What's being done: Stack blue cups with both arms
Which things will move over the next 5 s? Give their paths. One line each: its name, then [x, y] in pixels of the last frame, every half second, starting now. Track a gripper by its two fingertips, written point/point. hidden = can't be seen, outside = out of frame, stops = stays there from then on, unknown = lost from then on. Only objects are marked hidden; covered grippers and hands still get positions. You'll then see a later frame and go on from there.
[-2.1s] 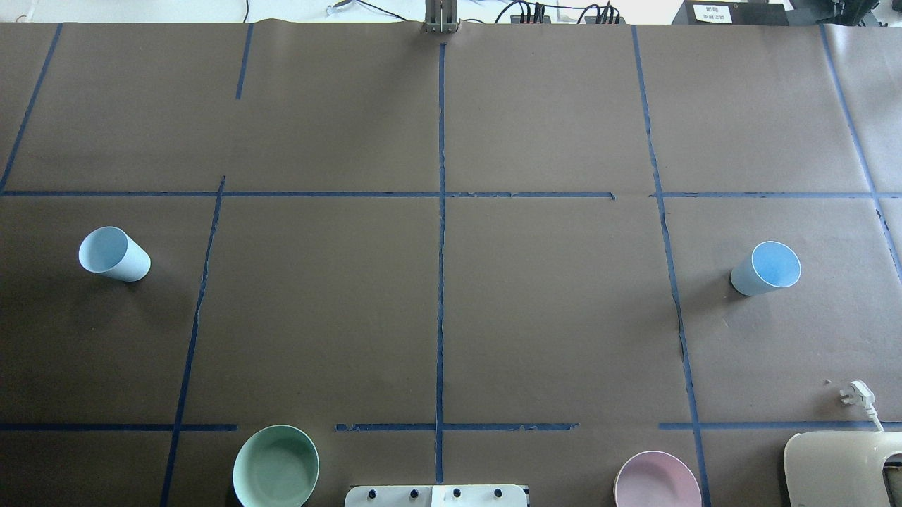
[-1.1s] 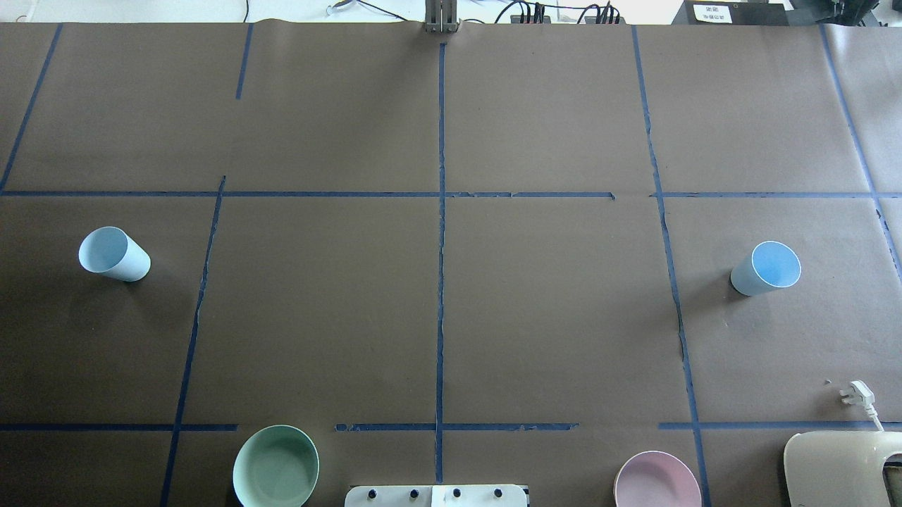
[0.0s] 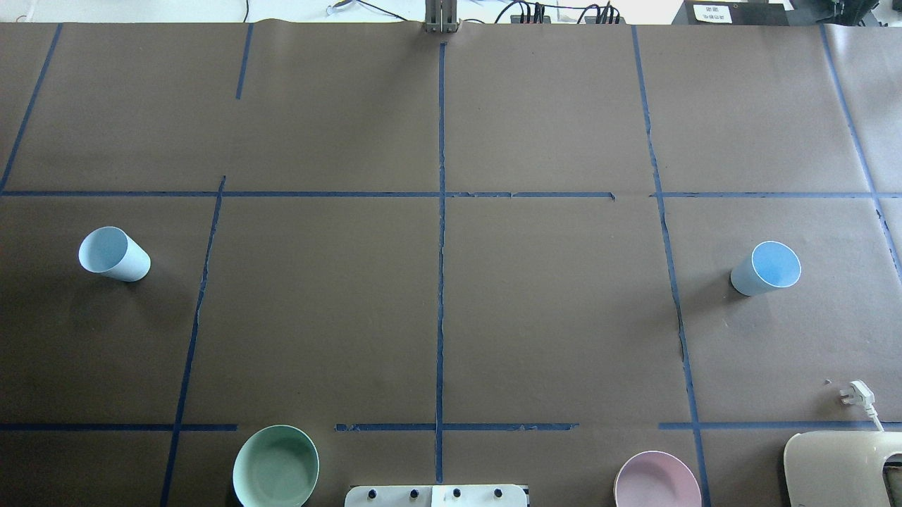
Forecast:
pale blue cup: [114, 254] [114, 254] [114, 254] [114, 254] [114, 254] [114, 254] [114, 254] [120, 246] [179, 240] [289, 242] [398, 243]
robot's left gripper: outside outside outside [0, 226]/[58, 223] [32, 244]/[86, 241] [49, 255]/[102, 254] [75, 259]/[113, 257] [102, 258]/[104, 258] [128, 223]/[131, 223] [269, 228]/[271, 227] [390, 248]/[392, 247]

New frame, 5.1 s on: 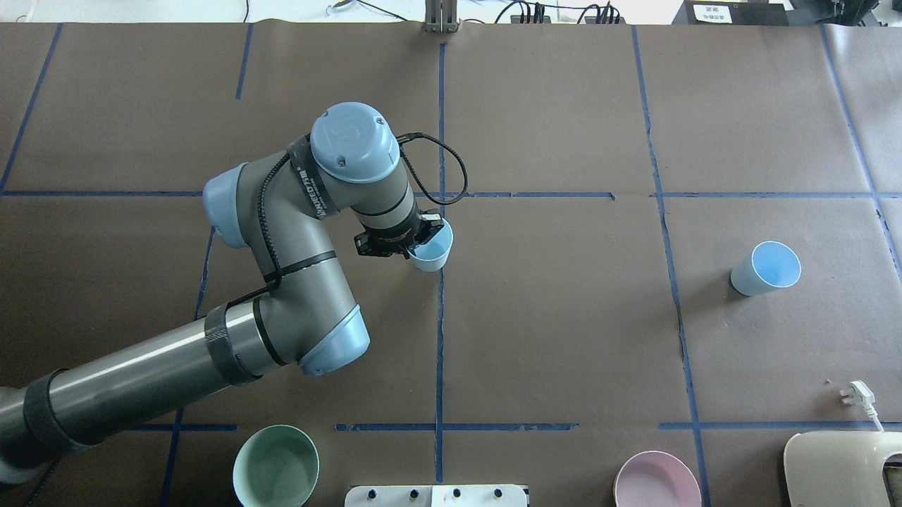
pale blue cup: [430, 244] [438, 249] [445, 255] stops
robot's left gripper: [406, 252]/[408, 251] [426, 261]/[428, 261] [416, 263]/[433, 258] [397, 255]/[448, 240] [351, 241]/[407, 222] [254, 220]/[315, 214] [186, 199]/[247, 198] [177, 200]/[238, 200] stops
robot's right gripper: outside outside outside outside outside [890, 189]/outside [804, 207]/[854, 213] [775, 250]/[826, 254] [771, 267]/[821, 272] [772, 269]/[811, 273] [771, 261]/[775, 262]

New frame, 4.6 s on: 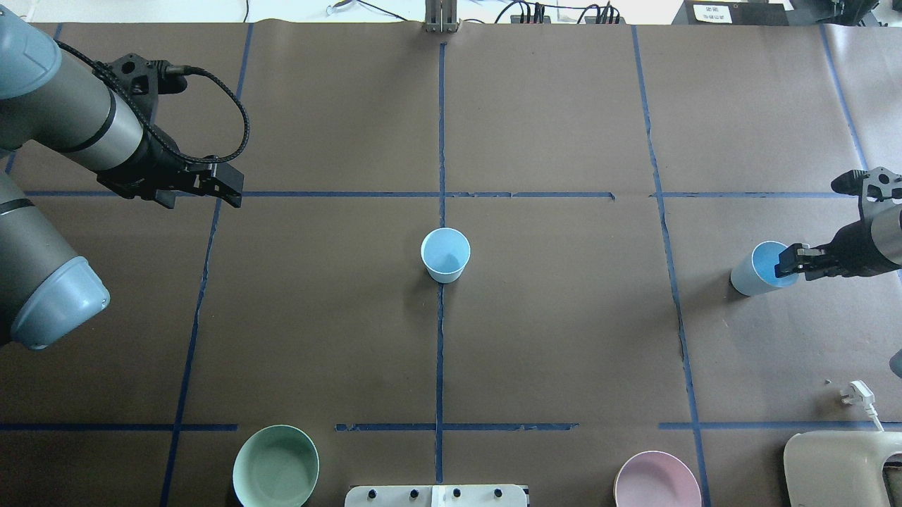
blue cup: [765, 268] [755, 256] [730, 221] [617, 214] [505, 211] [460, 226] [443, 240] [445, 251] stops
robot's left gripper: [176, 201]/[237, 201] [176, 202]/[237, 200] [168, 204]/[230, 203] [136, 200]/[198, 201] [92, 188]/[154, 195] [81, 187]/[144, 195] [80, 189]/[143, 196] [79, 187]/[141, 194] [70, 181]/[133, 189] outside/[33, 174] outside
robot's right gripper: [772, 269]/[804, 272] [770, 258]/[771, 258] [742, 216]/[744, 217] [641, 180]/[643, 181] [525, 214]/[527, 214] [468, 225]/[470, 225] [463, 235]/[465, 235] [450, 233]/[479, 238] [450, 222]/[509, 233] [584, 186]/[644, 185] [759, 167]/[819, 156]

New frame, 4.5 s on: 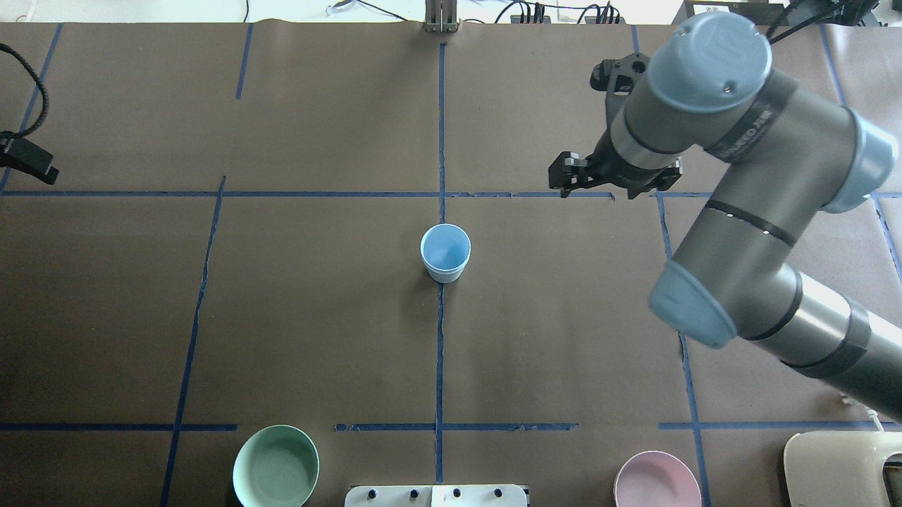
robot's left gripper: outside/[48, 176] outside outside outside outside outside outside outside stops
robot's right gripper: [567, 190]/[627, 191] [744, 165]/[803, 155] outside outside outside outside outside outside outside outside outside

